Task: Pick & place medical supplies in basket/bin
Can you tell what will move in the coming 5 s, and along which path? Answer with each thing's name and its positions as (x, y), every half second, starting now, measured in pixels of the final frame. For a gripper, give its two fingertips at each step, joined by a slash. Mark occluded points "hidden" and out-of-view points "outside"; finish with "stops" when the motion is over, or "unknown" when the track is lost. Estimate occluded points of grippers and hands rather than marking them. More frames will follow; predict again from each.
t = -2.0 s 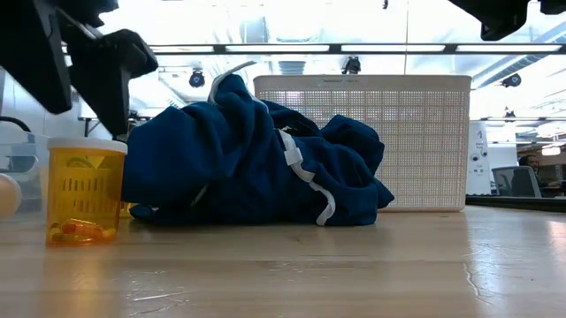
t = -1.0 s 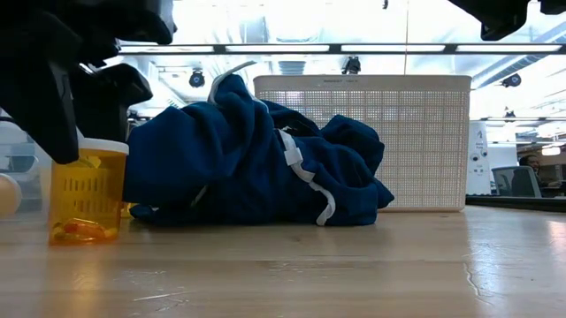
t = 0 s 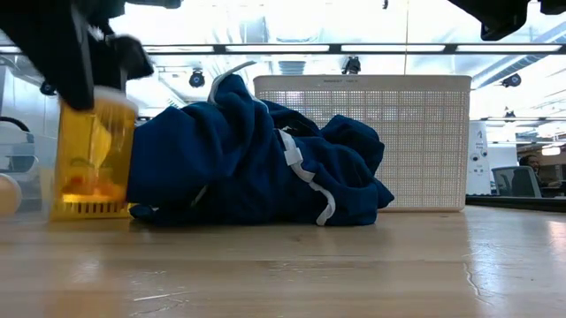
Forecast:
amber pill bottle with white cap: (96, 145) (86, 53) (2, 51) hidden hidden hidden hidden hidden hidden hidden hidden
robot's left gripper: (117, 134)/(86, 117) (98, 51)/(95, 28) outside outside outside outside outside outside outside (17, 54)/outside (138, 19)/outside

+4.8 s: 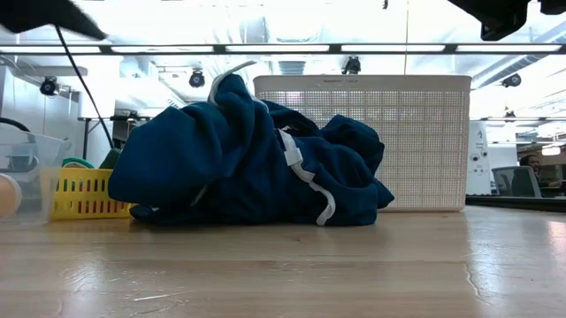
robot's left gripper: (103, 38)/outside (189, 22)/outside (232, 59)/(239, 32) (242, 27)/outside (237, 37)/(236, 4) (231, 41)/(224, 3) (273, 38)/(290, 17) (297, 35)/(324, 35) (308, 106)/(317, 148) (287, 146)/(296, 183) (271, 165)/(277, 204)

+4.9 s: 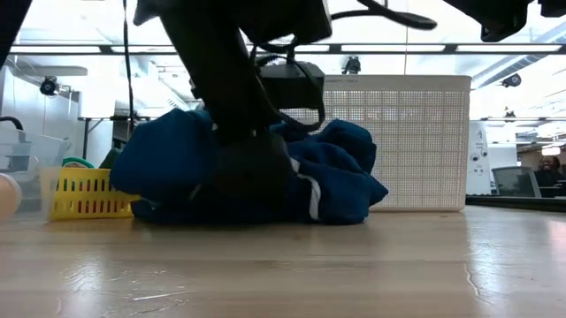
dark blue garment with white ties: (249, 169) (252, 169) (252, 169) (251, 168) (258, 148) (266, 124) (278, 97) (295, 66) (312, 35) (305, 18) (283, 11)
robot's left gripper: (272, 164)/(278, 203) (270, 170)/(279, 205) (271, 167)/(280, 199) (272, 176)/(276, 189) (274, 180)/(276, 185) (286, 144)/(287, 147) (294, 48)/(296, 48) outside outside outside outside

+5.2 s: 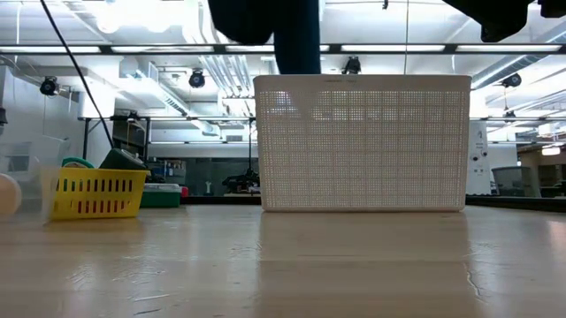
dark blue garment with white ties: (274, 9) (300, 40) (321, 77) (341, 115) hidden hidden hidden hidden hidden hidden hidden
robot's left gripper: outside outside (330, 31)/(333, 30) (335, 84)/(337, 84) (326, 116)/(328, 117) (320, 134)/(323, 135) (321, 132)/(329, 136) (319, 132)/(332, 136) (318, 97)/(331, 96) (312, 43)/(325, 34) outside

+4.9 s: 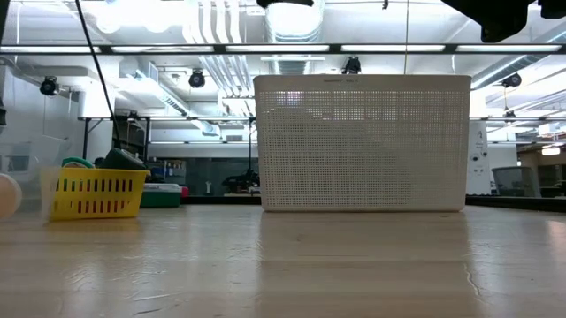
robot's left gripper: (311, 6)/outside outside outside outside (146, 13)/outside (134, 38)/(97, 18) (141, 72)/(112, 69) (141, 72)/(113, 74) stops
robot's right gripper: outside outside outside outside outside outside outside outside/(441, 0) outside/(441, 0) outside/(441, 0) outside

